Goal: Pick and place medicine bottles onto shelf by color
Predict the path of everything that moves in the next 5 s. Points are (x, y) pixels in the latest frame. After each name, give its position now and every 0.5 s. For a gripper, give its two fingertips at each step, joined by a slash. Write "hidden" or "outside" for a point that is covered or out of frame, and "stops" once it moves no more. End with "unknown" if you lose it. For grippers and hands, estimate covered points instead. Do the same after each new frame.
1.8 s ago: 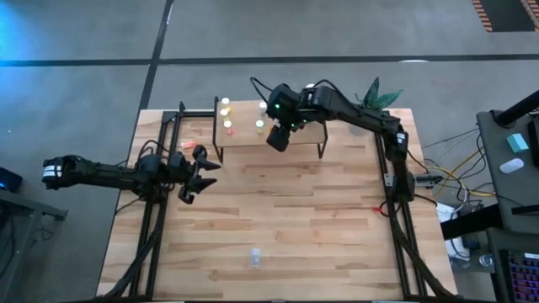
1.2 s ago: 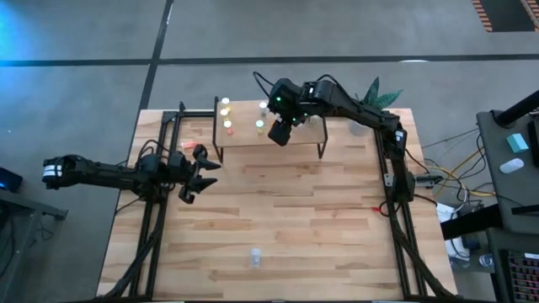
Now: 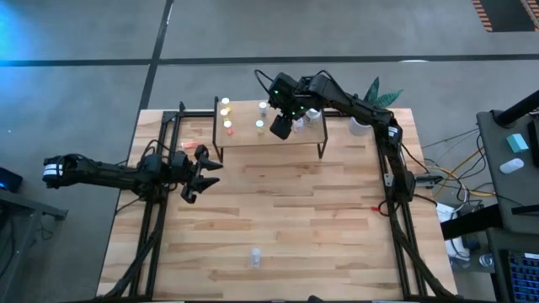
robot's left gripper: (222, 167)/(219, 178) (222, 167)/(219, 178) (223, 166)/(219, 178) (223, 165)/(220, 176) (223, 165)/(220, 177) (224, 166)/(221, 177) (225, 166)/(223, 177) (225, 166)/(223, 178) (232, 163)/(232, 174) (223, 172)/(223, 182) (195, 163)/(200, 172)
robot's right gripper: (279, 122)/(284, 114) (278, 125)/(283, 116) (276, 126)/(281, 117) (276, 127)/(281, 118) (276, 127)/(281, 118) (274, 132)/(279, 124) (274, 131)/(280, 121) (275, 130)/(282, 118) (283, 124)/(290, 112) (290, 153)/(296, 137) (294, 192)/(298, 175)

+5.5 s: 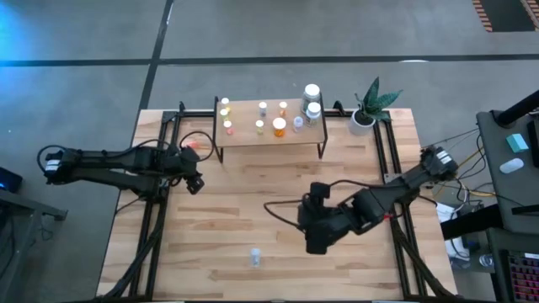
robot's left gripper: (196, 166)/(202, 174) (191, 154)/(194, 165) (189, 142)/(191, 152) (178, 134)/(185, 141) (187, 131)/(195, 137) (185, 140)/(191, 147) (186, 141)/(191, 148) (190, 145)/(195, 153) (191, 150)/(195, 157) (195, 152)/(197, 156) (196, 156)/(200, 159)
robot's right gripper: (296, 225)/(298, 207) (307, 227)/(308, 210) (307, 229)/(307, 211) (305, 230)/(305, 212) (305, 229)/(305, 212) (305, 229)/(305, 212) (303, 231)/(304, 214) stops

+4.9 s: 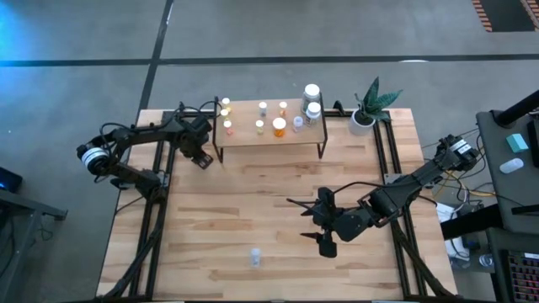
pink medicine bottle with white cap: hidden hidden hidden hidden hidden (221, 186) (235, 189) (253, 194) (260, 200) (262, 214) (266, 223)
robot's left gripper: (196, 155)/(200, 158) (196, 165)/(200, 167) (191, 171)/(194, 174) (192, 165)/(196, 168) (194, 172)/(196, 176) (218, 185)/(217, 189) (242, 193)/(240, 198) (256, 194)/(254, 200) (263, 200)/(261, 206) (268, 212)/(264, 219) (272, 221)/(269, 229)
robot's right gripper: (301, 234)/(301, 217) (300, 235)/(299, 217) (300, 236)/(299, 218) (299, 237)/(298, 219) (294, 240)/(293, 222) (292, 236)/(292, 218) (293, 239)/(293, 221) (293, 229)/(297, 213) (282, 232)/(287, 217) (280, 247)/(285, 227) (286, 243)/(285, 223)

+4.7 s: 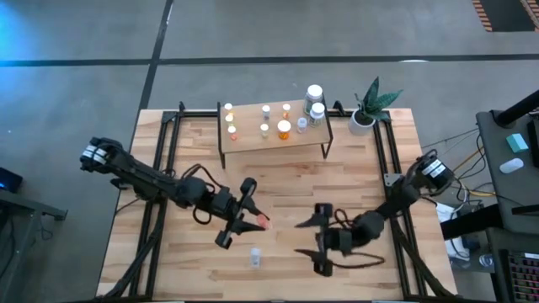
robot's left gripper: (268, 219)/(264, 227) (272, 220)/(269, 228) (270, 219)/(267, 227) (270, 220)/(267, 228) (270, 220)/(267, 228) (270, 219)/(266, 229) (272, 214)/(267, 229) (270, 210)/(265, 225) (268, 212)/(263, 228) (252, 216)/(246, 231) (228, 203)/(224, 217)
robot's right gripper: (295, 246)/(297, 225) (282, 242)/(282, 222) (269, 235)/(272, 215) (267, 231)/(270, 214) (267, 227)/(269, 215) (267, 227)/(269, 215) (267, 223)/(270, 211) (266, 221)/(269, 210) (266, 221)/(270, 210) (281, 227)/(286, 216) (276, 215)/(281, 205)

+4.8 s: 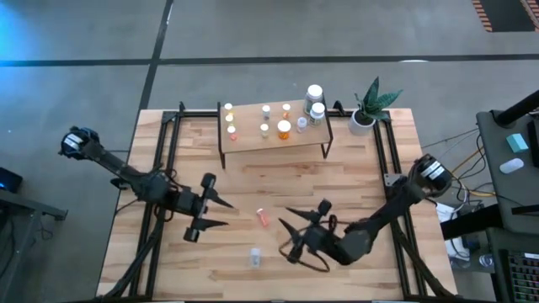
robot's left gripper: (233, 208)/(228, 222) (219, 201)/(214, 215) (218, 197)/(214, 211) (219, 199)/(216, 213) stops
robot's right gripper: (280, 218)/(286, 209) (272, 216)/(276, 204) (262, 213)/(269, 198) (259, 218)/(266, 205) (262, 222)/(267, 210) (266, 221)/(268, 213) (263, 220)/(265, 214) (269, 221)/(270, 215) (269, 220)/(270, 216) (266, 222)/(267, 217) (263, 233)/(263, 228)

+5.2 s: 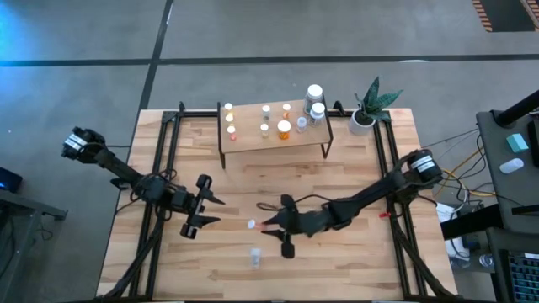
pink medicine bottle with white cap: (256, 225) (262, 226) (262, 226) (262, 226) (261, 223) (262, 223) (261, 223) (261, 223) (261, 223) (251, 205) (244, 174)
robot's left gripper: (224, 205)/(220, 218) (244, 207)/(242, 220) (247, 204)/(245, 218) (249, 200)/(246, 218) (251, 204)/(248, 222) (264, 214)/(260, 231) (263, 217)/(260, 228) (262, 219)/(261, 226) (262, 219)/(261, 226) (256, 212)/(254, 218) (247, 169)/(248, 176)
robot's right gripper: (261, 231)/(261, 226) (265, 230)/(265, 225) (265, 231)/(265, 225) (265, 231)/(265, 225) (265, 229)/(265, 223) (264, 228)/(264, 223) (264, 228)/(264, 223) (264, 228)/(264, 223) (264, 229)/(264, 223) (266, 230)/(266, 220) (272, 227)/(273, 216)

